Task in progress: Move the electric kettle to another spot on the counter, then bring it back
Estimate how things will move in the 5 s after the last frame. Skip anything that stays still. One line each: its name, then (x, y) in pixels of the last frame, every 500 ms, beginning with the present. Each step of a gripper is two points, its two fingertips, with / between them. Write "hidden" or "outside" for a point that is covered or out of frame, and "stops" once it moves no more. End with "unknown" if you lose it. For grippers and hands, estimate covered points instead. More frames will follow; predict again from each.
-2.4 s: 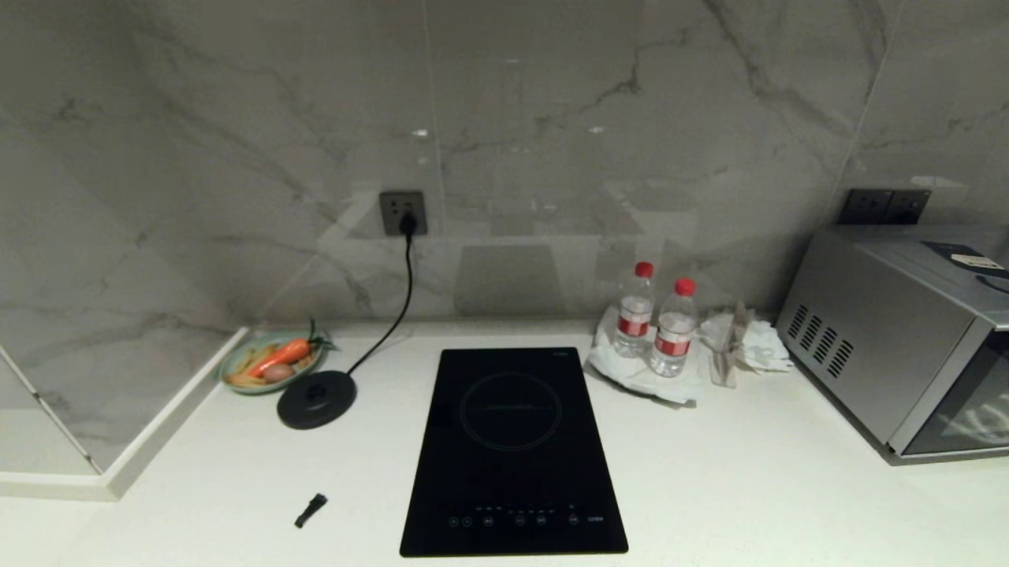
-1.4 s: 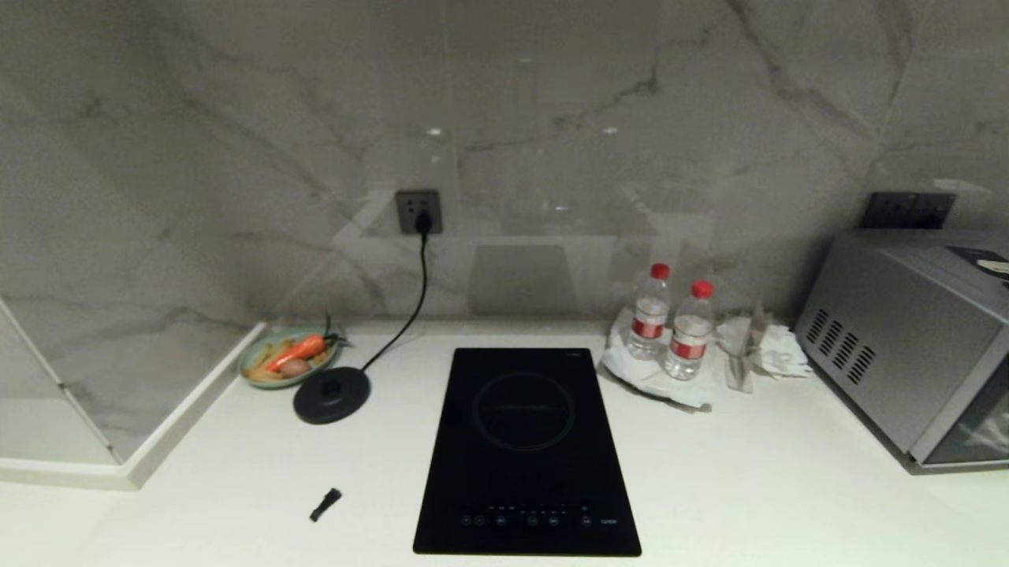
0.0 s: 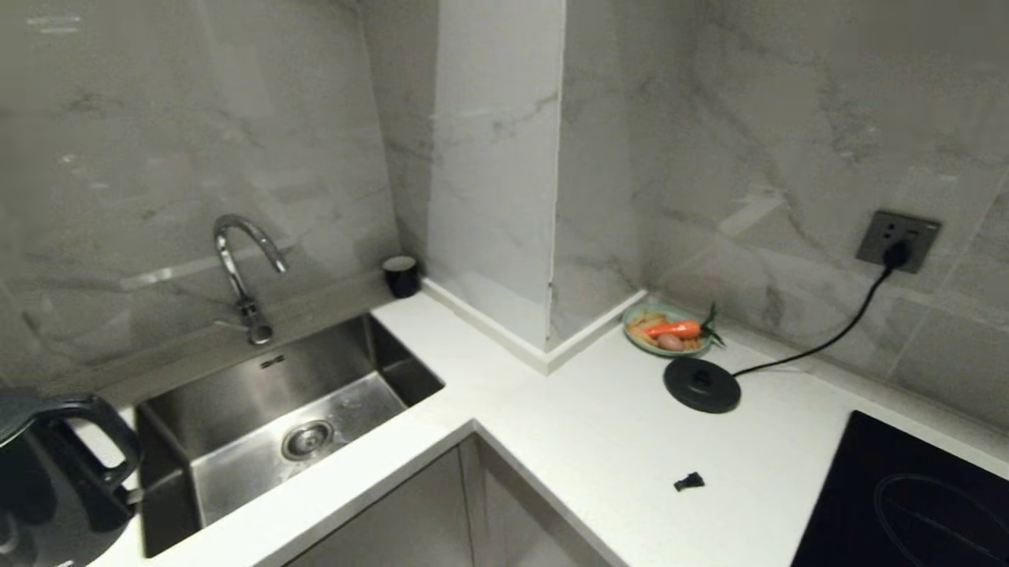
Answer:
black electric kettle: (47, 480) (128, 436) (128, 436) (109, 455) (86, 482) stops
robot's left gripper: outside outside outside outside outside outside (0, 542)/(4, 543) (137, 421)/(141, 420) (180, 459)/(183, 458) (158, 488)/(212, 465) (147, 475)/(229, 441)

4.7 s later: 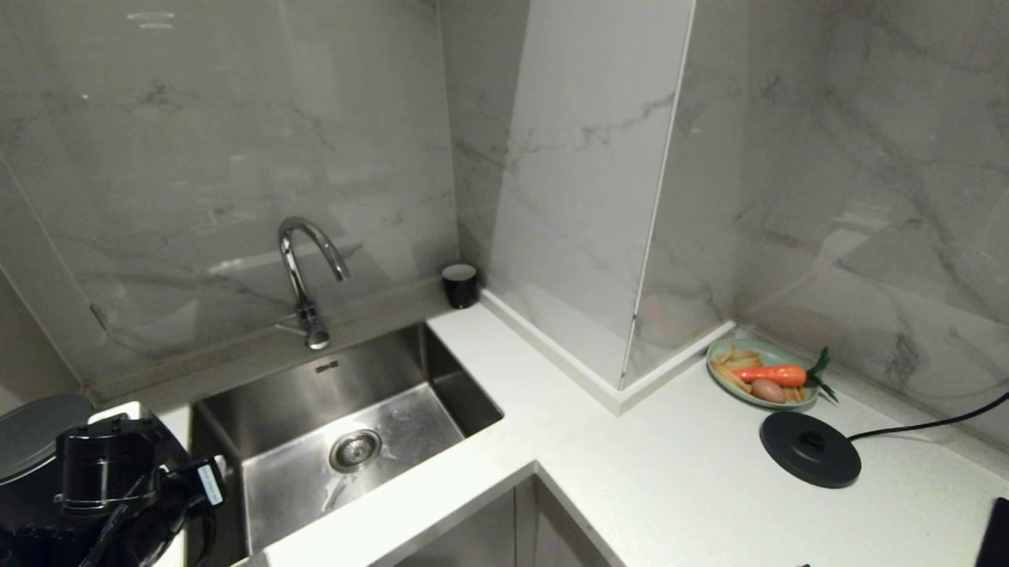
robot's left gripper: (151, 484)/(218, 456) (150, 470)/(234, 435) (138, 468)/(229, 431) (141, 467)/(234, 430) (140, 451)/(232, 416) (133, 438)/(224, 404) (124, 426)/(218, 393) (126, 429)/(218, 396) (126, 435)/(218, 402) (137, 434)/(207, 409) (164, 426)/(185, 419)

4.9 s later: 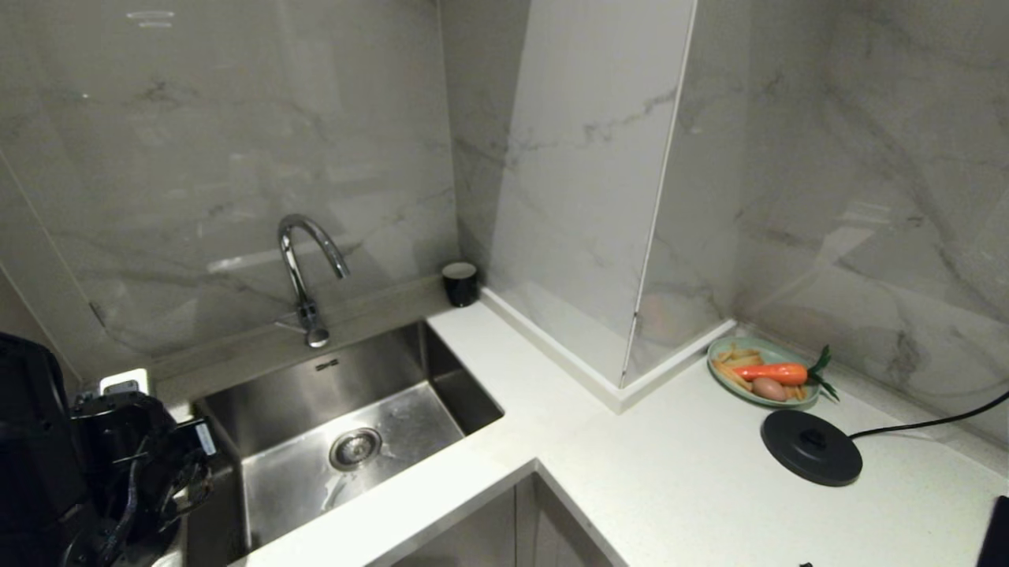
black electric kettle: (85, 487) (88, 482) (116, 461) (145, 439) (169, 421) (175, 419) (173, 423) (171, 444) (163, 457) (169, 452) (190, 432)
robot's left gripper: (164, 426)/(184, 419) (163, 419)/(184, 412) (170, 388)/(192, 382) (220, 363)/(241, 360) (262, 348)/(282, 346) (269, 349)/(289, 347) (268, 348)/(288, 346) (262, 373)/(283, 371) (256, 391)/(277, 389) (263, 381)/(284, 379) (286, 362)/(306, 361)

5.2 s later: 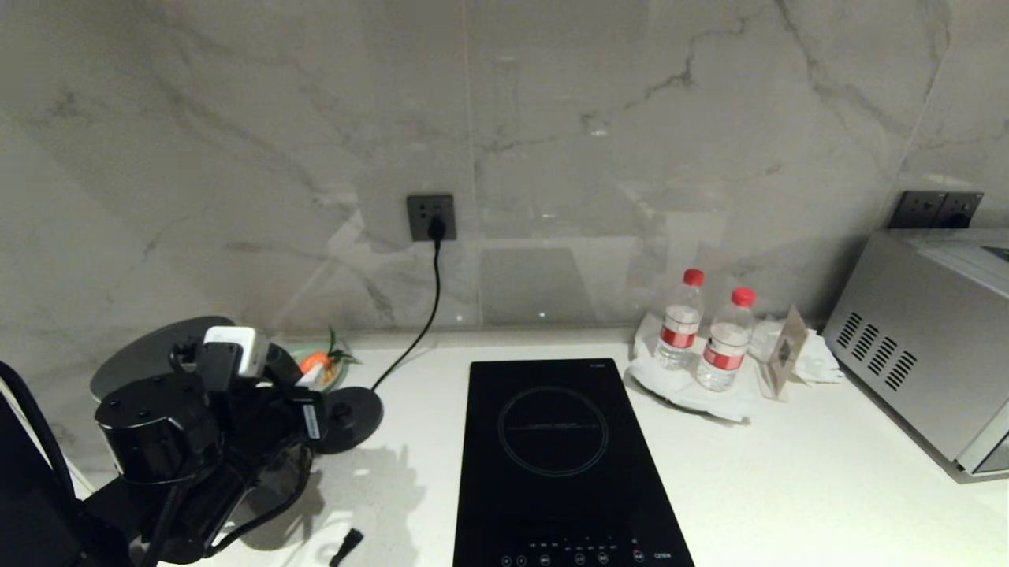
black electric kettle: (200, 422) (208, 411) (233, 384) (292, 358) (318, 363) (334, 368) (331, 371) (326, 374) stops
robot's left gripper: (294, 358)/(314, 358) (298, 350)/(319, 350) (316, 319)/(336, 319) (363, 292)/(381, 293) (391, 304)/(407, 304) (402, 315)/(417, 316) (391, 318)/(405, 318) (380, 320)/(395, 320) (381, 326)/(396, 326) (373, 328)/(403, 329) (360, 335)/(412, 337)

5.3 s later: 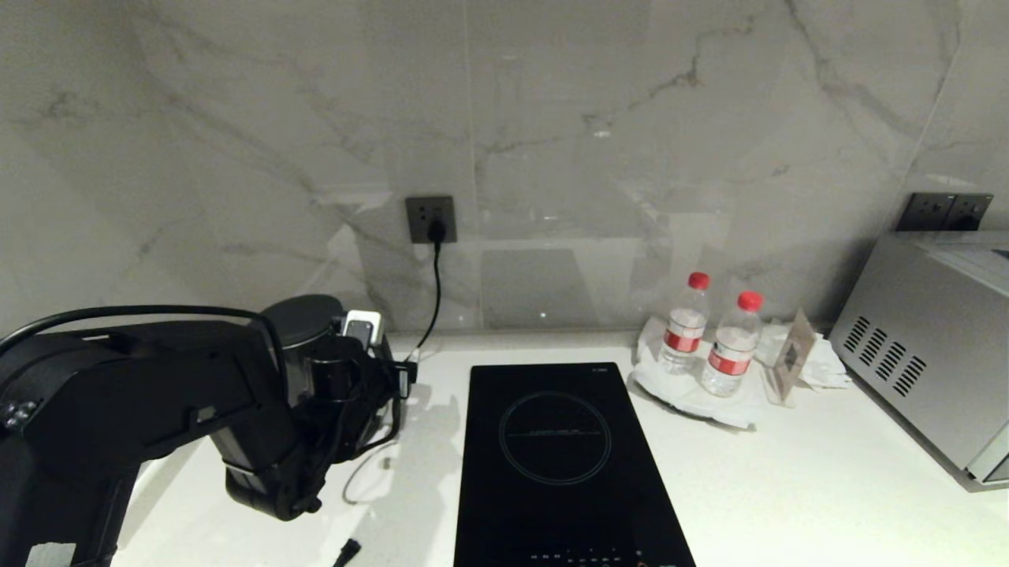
robot's left gripper: (360, 342)/(416, 344) (375, 359)/(437, 364) (363, 370)/(429, 373) (327, 387)/(401, 386) (261, 357)/(352, 351) (53, 341)/(174, 325) outside outside outside outside outside

